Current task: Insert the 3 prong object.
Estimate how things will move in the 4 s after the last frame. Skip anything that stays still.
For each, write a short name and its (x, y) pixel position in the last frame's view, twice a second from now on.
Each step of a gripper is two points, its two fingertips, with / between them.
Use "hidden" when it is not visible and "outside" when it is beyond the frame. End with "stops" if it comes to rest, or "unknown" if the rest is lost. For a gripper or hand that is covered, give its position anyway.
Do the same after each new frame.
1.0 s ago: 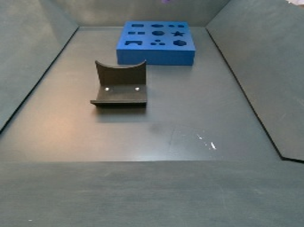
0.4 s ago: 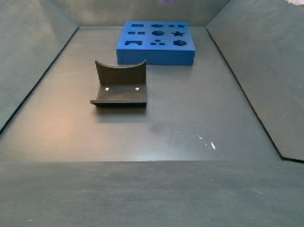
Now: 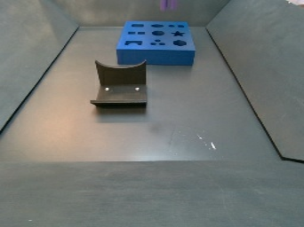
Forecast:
purple three-prong peg: (169, 4) (169, 8) (161, 12) (161, 15) (161, 17) (159, 18) (158, 23) (162, 27) (163, 28)
robot gripper: outside outside outside outside (153, 0)/(172, 1) (152, 0)/(170, 1) (151, 9)/(170, 11) (154, 16)/(173, 18) (156, 17)/(174, 19)

